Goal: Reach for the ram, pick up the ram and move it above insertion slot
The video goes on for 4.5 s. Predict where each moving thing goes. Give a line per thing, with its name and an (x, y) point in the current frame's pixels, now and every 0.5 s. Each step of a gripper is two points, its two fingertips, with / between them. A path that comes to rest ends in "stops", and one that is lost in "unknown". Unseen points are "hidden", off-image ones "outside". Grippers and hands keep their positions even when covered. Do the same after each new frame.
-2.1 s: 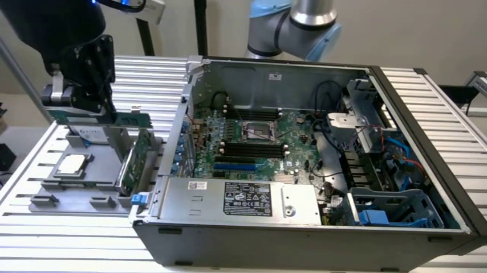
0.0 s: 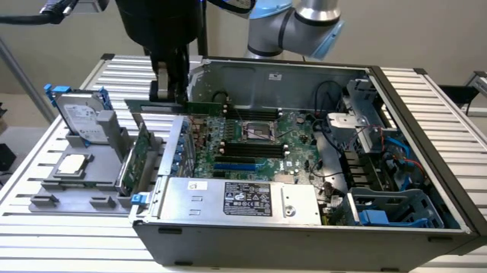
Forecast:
green RAM stick: (174, 107) (185, 103) (196, 99) (206, 96) (216, 93) (227, 91) (238, 90) (250, 89) (258, 89) (263, 89)
black robot gripper: (178, 111)/(180, 106) (190, 107)/(191, 102) (201, 103)/(202, 98) (212, 99)/(212, 94) (223, 97)/(223, 92) (234, 96)/(235, 90) (246, 94)/(246, 89) (257, 93)/(257, 88) (265, 93)/(265, 88) (270, 93)/(269, 88)

